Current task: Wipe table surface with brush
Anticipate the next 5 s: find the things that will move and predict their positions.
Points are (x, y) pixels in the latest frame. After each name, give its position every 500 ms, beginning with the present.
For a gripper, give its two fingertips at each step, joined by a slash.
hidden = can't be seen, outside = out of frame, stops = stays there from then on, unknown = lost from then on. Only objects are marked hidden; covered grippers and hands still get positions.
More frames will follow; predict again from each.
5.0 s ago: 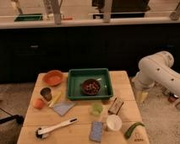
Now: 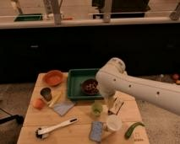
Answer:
robot's right gripper: (110, 109)/(98, 90) (103, 110)/(91, 92) (100, 112)/(87, 95) (95, 114)/(81, 97) (90, 114)/(77, 99) (87, 113)/(78, 103) (82, 110)/(79, 106) (87, 111)/(82, 105) (80, 121)/(69, 103) (73, 128)/(62, 109) (68, 134)/(59, 114)

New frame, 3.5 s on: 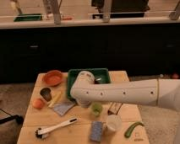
robot's right gripper: (87, 111)/(82, 105) (80, 121)/(69, 103) (73, 128)/(62, 109) (68, 134)/(59, 114) (65, 137)/(56, 118) (65, 137)/(57, 118) (65, 133)/(59, 118) (66, 134)/(58, 117) (63, 142)/(54, 124) (62, 135)/(58, 125) (62, 129)/(62, 128)

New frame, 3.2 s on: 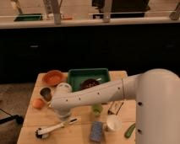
white dish brush with black bristles: (55, 129) (55, 129) (56, 129) (57, 128) (59, 128) (58, 128) (55, 128) (54, 127) (57, 124) (57, 121) (53, 122)
robot's right gripper: (66, 129)/(61, 116) (64, 139)/(56, 120) (62, 141)/(54, 125) (62, 131)/(60, 126) (63, 128)/(63, 127) (64, 126)/(63, 125) (59, 126)/(58, 125) (57, 127)/(57, 126) (63, 124)/(62, 123) (63, 119)/(62, 118) (57, 122)/(56, 121)

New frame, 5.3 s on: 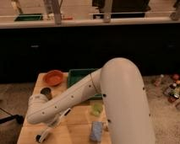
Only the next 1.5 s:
white dish brush with black bristles: (52, 126) (60, 122) (57, 121) (55, 125)
robot's right gripper: (57, 125)/(57, 124) (66, 121)/(65, 120) (63, 119)/(63, 118) (60, 124)/(59, 123)

